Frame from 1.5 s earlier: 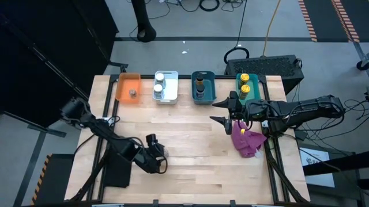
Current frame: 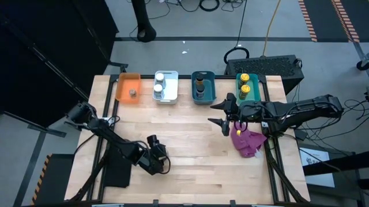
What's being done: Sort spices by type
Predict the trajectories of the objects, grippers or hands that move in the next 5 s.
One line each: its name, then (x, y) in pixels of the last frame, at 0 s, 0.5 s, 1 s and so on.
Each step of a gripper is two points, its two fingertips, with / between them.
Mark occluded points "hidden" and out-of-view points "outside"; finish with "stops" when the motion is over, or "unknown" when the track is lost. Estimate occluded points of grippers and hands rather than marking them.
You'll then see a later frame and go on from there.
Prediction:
pink salt shaker: (164, 153) (164, 153) (164, 152) (159, 137) hidden hidden hidden hidden hidden hidden hidden
robot's left gripper: (166, 146)/(168, 157) (167, 147)/(169, 158) (167, 149)/(168, 156) (161, 131)/(164, 137) (132, 89)/(139, 92) (133, 77)/(140, 80) (126, 75)/(132, 76) (127, 75)/(133, 76) (129, 77)/(135, 78) (130, 79)/(136, 79) (131, 80)/(137, 80)

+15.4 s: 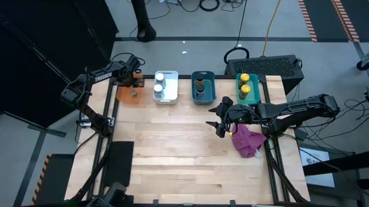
robot's left gripper: (128, 86)/(134, 86) (126, 82)/(132, 82) (128, 82)/(134, 82) (129, 82)/(135, 83) (130, 82)/(136, 83) (130, 82)/(137, 83) (132, 82)/(138, 84) (132, 81)/(137, 82) (130, 81)/(134, 83) (128, 77)/(133, 78) (130, 82)/(135, 84)

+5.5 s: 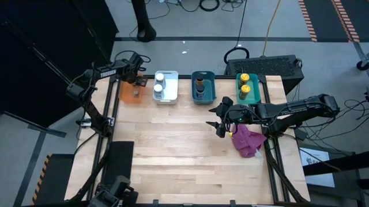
pink salt shaker: (134, 82) (134, 82) (134, 82) (139, 89) (151, 105) (161, 121) (168, 131) (177, 133) (184, 133) stops
robot's left gripper: (130, 81)/(138, 83) (134, 84)/(140, 86) (132, 81)/(137, 84) (131, 79)/(137, 81) (153, 82)/(156, 87) (166, 118)/(165, 127) (173, 128)/(172, 137) (181, 129)/(181, 139) (191, 129)/(191, 139) stops
robot's right gripper: (206, 122)/(209, 111) (206, 122)/(209, 111) (206, 121)/(209, 111) (206, 121)/(209, 111) (203, 121)/(205, 110) (185, 130)/(186, 117) (183, 138)/(183, 124) (183, 139)/(183, 125) (183, 140)/(183, 125) (183, 136)/(183, 126) (183, 135)/(183, 128)

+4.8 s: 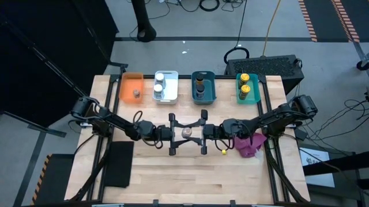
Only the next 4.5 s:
pink salt shaker: (187, 133) (186, 133) (187, 131) (194, 125) (199, 121) (201, 119) stops
robot's left gripper: (192, 129)/(192, 140) (192, 127)/(192, 139) (191, 128)/(192, 139) (187, 126)/(189, 136) (188, 119)/(191, 129) (195, 117)/(200, 127) (199, 112)/(204, 121) (198, 110)/(204, 120) (203, 112)/(208, 122) (203, 115)/(207, 121)
robot's right gripper: (183, 136)/(183, 126) (183, 135)/(183, 128) (183, 133)/(184, 126) (189, 126)/(191, 120) (194, 123)/(196, 117) (198, 119)/(201, 114) stops

